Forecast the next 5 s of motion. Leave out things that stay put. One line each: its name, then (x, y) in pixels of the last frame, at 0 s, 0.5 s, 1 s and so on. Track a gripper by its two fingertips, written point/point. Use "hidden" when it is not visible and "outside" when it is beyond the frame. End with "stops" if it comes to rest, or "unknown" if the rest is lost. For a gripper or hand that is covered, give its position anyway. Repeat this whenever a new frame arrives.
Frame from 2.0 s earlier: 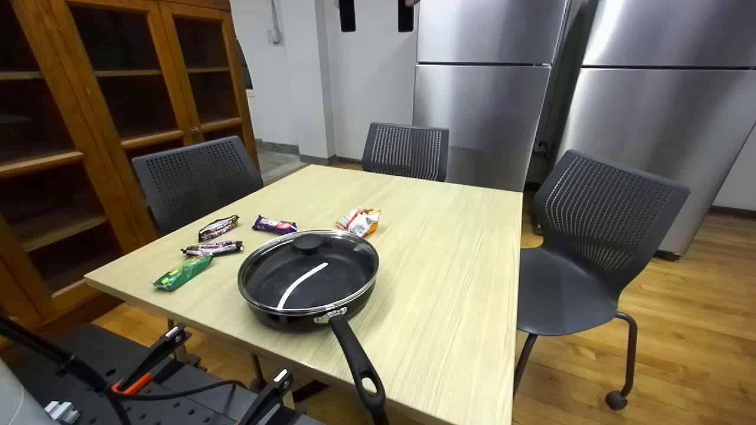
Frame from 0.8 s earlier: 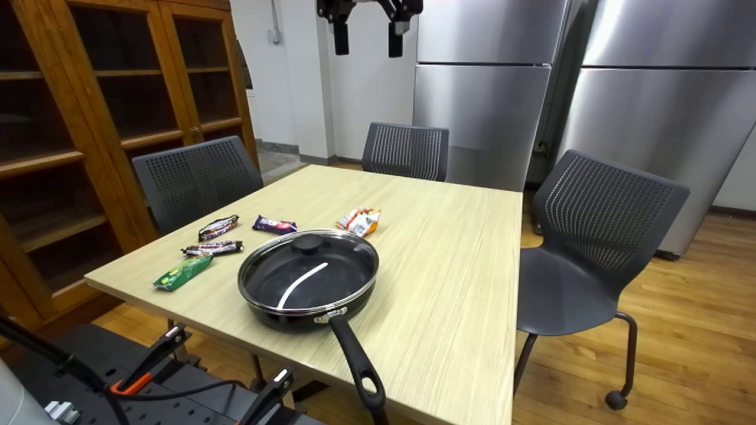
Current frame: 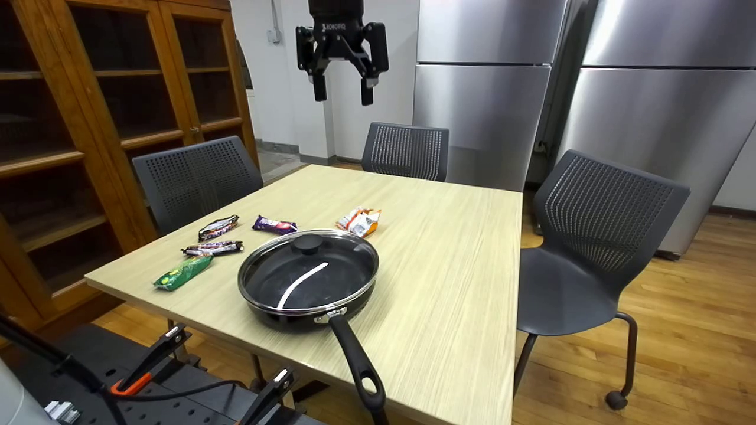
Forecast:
gripper: (369, 105)/(324, 102) (363, 139)/(322, 136) (348, 166)/(308, 162) (339, 181)/(300, 178) (339, 182)/(299, 179) (339, 188)/(300, 183) (336, 207)/(297, 201) (328, 223)/(291, 217) (327, 238)/(289, 232) (325, 247)/(288, 242) (322, 250)/(291, 245)

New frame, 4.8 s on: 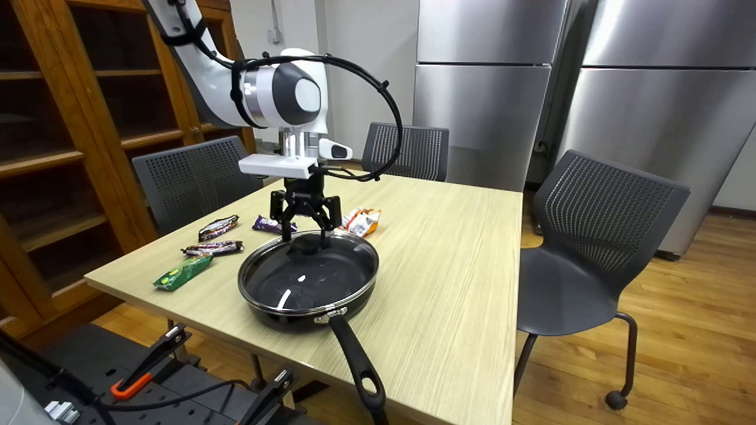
glass lid with black knob: (308, 270) (307, 269) (306, 268) (310, 257) (321, 243) (347, 236) (378, 231) (409, 226) (428, 235) (443, 243) (449, 249)
gripper: (324, 248)/(288, 242) (321, 251)/(296, 247) (321, 250)/(296, 247) (324, 239)/(299, 235) (335, 223)/(310, 219) (360, 214)/(335, 210) (397, 205)/(372, 200) (423, 208)/(399, 202) (442, 220)/(419, 211) (457, 230)/(434, 220) (462, 238)/(441, 228)

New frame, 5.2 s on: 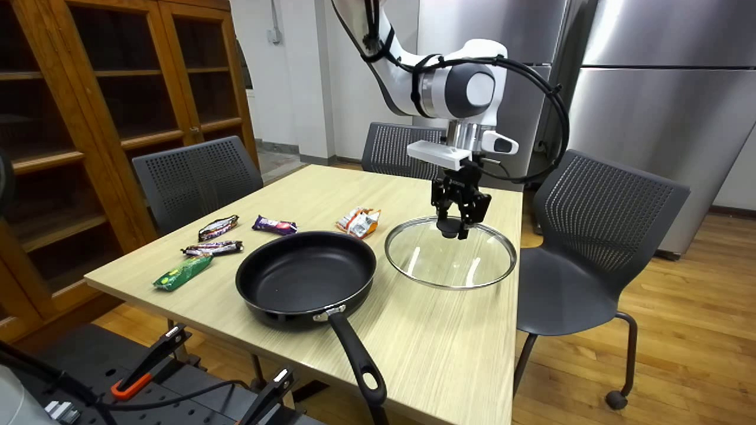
glass lid with black knob: (451, 251) (451, 257) (452, 261) (452, 264) stops
gripper: (463, 241)/(442, 231) (462, 247)/(443, 237) (464, 252)/(445, 243) (465, 254)/(446, 245) (464, 257)/(446, 247) (471, 248)/(444, 235) (466, 225)/(438, 212) (447, 204)/(418, 194) (419, 195)/(389, 189) (383, 191)/(353, 187) (350, 193)/(319, 191)

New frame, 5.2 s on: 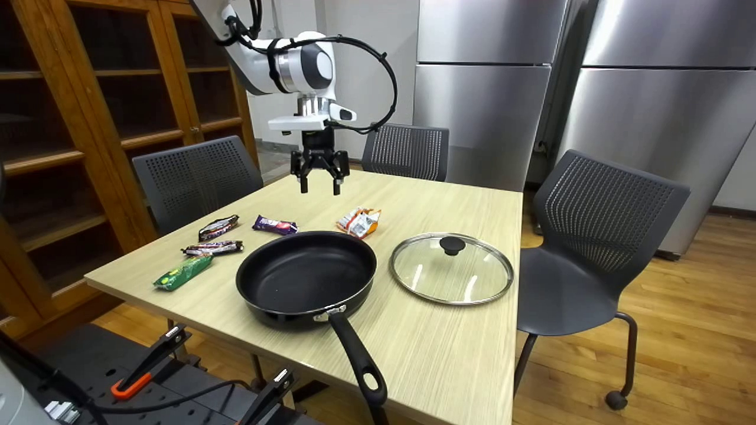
gripper: (338, 195)/(307, 194) (323, 199)/(292, 198) (318, 201)/(288, 199) (291, 202)/(265, 197) (263, 200)/(240, 194) (247, 202)/(225, 197) (237, 212)/(215, 207) (234, 223)/(212, 217) (234, 229)/(212, 223) (230, 231)/(218, 227) (226, 229)/(223, 228)

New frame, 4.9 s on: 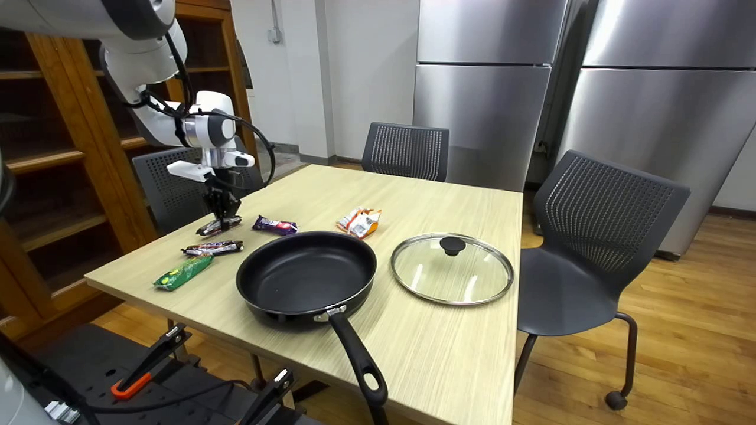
dark brown candy bar: (219, 226) (220, 219) (224, 207) (236, 208) (248, 210) (261, 212) (283, 216) (302, 229) (307, 241) (305, 250) (304, 257)
gripper: (226, 229)/(223, 228) (226, 224)/(223, 224) (231, 211)/(228, 211) (243, 207)/(241, 206) (254, 214)/(251, 213) (268, 216)/(265, 214) (289, 222)/(287, 220) (309, 234)/(306, 232) (314, 249)/(312, 247) (311, 257)/(308, 255) (311, 262)/(303, 257)

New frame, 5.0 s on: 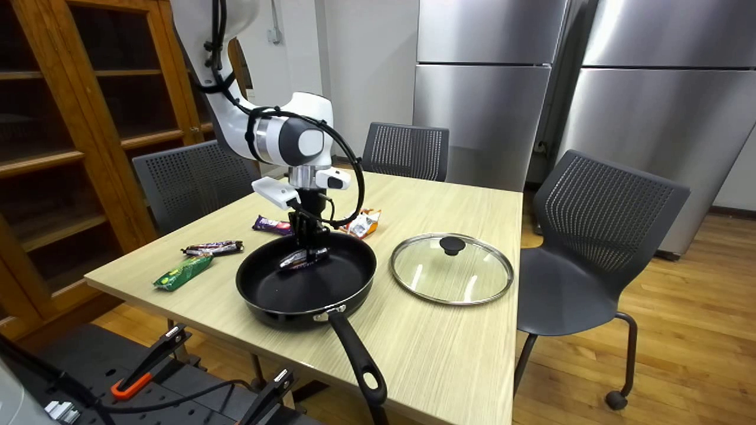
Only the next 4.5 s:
gripper: (311, 262)/(303, 257) (317, 254)/(297, 242) (309, 233)/(287, 222) (287, 219)/(266, 208) (279, 208)/(261, 196) (270, 207)/(259, 194) (264, 213)/(258, 198) (264, 220)/(260, 205) (265, 230)/(264, 215) (272, 232)/(272, 216)

